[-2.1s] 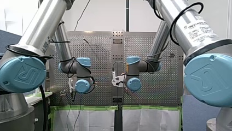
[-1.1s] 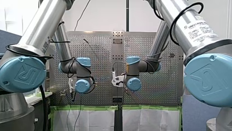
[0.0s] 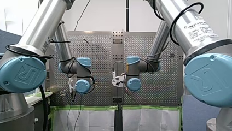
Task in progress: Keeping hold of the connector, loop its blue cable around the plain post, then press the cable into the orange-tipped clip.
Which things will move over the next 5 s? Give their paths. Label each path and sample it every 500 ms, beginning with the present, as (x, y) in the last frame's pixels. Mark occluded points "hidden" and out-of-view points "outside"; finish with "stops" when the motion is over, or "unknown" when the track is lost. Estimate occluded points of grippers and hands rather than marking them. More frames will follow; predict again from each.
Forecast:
blue cable with connector: (86, 94) (86, 94) (86, 94) (86, 94) (85, 94) (85, 95) (84, 96) (80, 92) (76, 85) (73, 79) (70, 77)
robot's left gripper: (91, 80) (91, 80) (91, 80) (91, 80) (91, 80) (91, 80) (91, 82) (89, 76) (83, 66) (83, 51) (80, 37)
robot's right gripper: (124, 77) (124, 77) (124, 77) (124, 77) (124, 77) (128, 85) (129, 92) (127, 82) (124, 66) (123, 49) (124, 40)

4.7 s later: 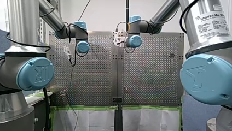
blue cable with connector: (72, 77) (69, 76) (70, 76) (72, 75) (68, 76) (62, 76) (64, 77) (66, 79) (69, 80) (73, 81) (77, 80)
robot's left gripper: (81, 46) (79, 30) (81, 25) (81, 31) (76, 34) (77, 37) (75, 38) (77, 43) (77, 44) (79, 49) (80, 51)
robot's right gripper: (124, 43) (123, 42) (121, 37) (120, 35) (120, 36) (119, 38) (118, 40) (118, 41) (117, 49) (114, 61) (114, 76)

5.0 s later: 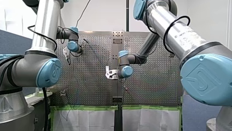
blue cable with connector: (77, 80) (80, 78) (84, 75) (87, 73) (88, 73) (89, 73) (90, 73) (90, 73) (90, 72) stops
robot's right gripper: (114, 76) (115, 89) (117, 101) (122, 112) (128, 115) (130, 115) (132, 114) (132, 106) (133, 98) (135, 96) (140, 98)

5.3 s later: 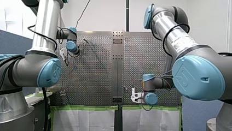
robot's left gripper: (76, 52) (77, 52) (77, 53) (77, 53) (76, 53) (75, 53) (76, 52) (75, 47) (72, 35) (69, 19) (75, 22)
robot's right gripper: (143, 96) (140, 94) (137, 94) stops

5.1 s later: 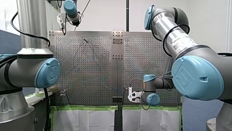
robot's left gripper: (77, 24) (85, 32) (87, 36) (82, 37) (82, 37) (80, 36) (81, 36) (85, 34) (90, 32) (96, 38) (93, 40)

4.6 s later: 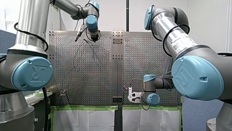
robot's left gripper: (96, 39) (92, 40) (95, 45) (93, 43) (91, 44) (92, 43) (90, 45) (91, 43) (92, 45) (93, 46) (95, 50)

